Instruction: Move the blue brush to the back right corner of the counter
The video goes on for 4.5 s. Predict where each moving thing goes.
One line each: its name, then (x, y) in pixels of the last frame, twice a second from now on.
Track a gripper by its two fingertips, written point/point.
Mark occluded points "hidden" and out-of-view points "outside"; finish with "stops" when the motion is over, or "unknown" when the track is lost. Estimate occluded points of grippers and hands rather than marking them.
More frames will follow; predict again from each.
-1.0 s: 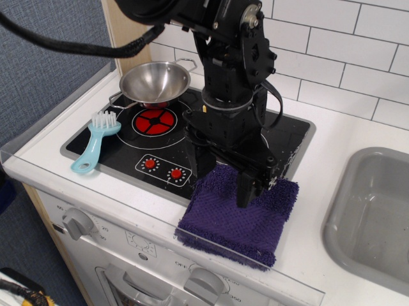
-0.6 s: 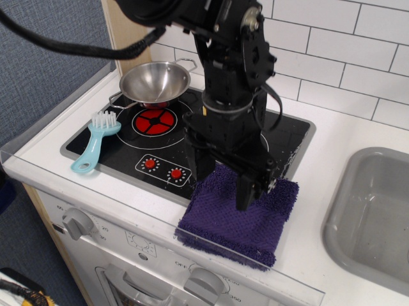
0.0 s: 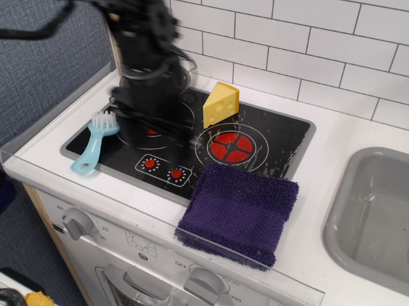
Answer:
light blue brush: (96, 141) (96, 141) (96, 141) (95, 135) (88, 124) (179, 98) (243, 121) (253, 125) (257, 131) (257, 131)
black robot gripper: (131, 144)/(180, 163) (69, 137)/(110, 149) (71, 149)/(107, 157) (82, 144)/(104, 149) (75, 135)/(96, 140) (167, 108)/(190, 113) (231, 133)/(253, 138) (242, 136)/(263, 142) (241, 143)/(281, 154) (234, 125)/(276, 136)

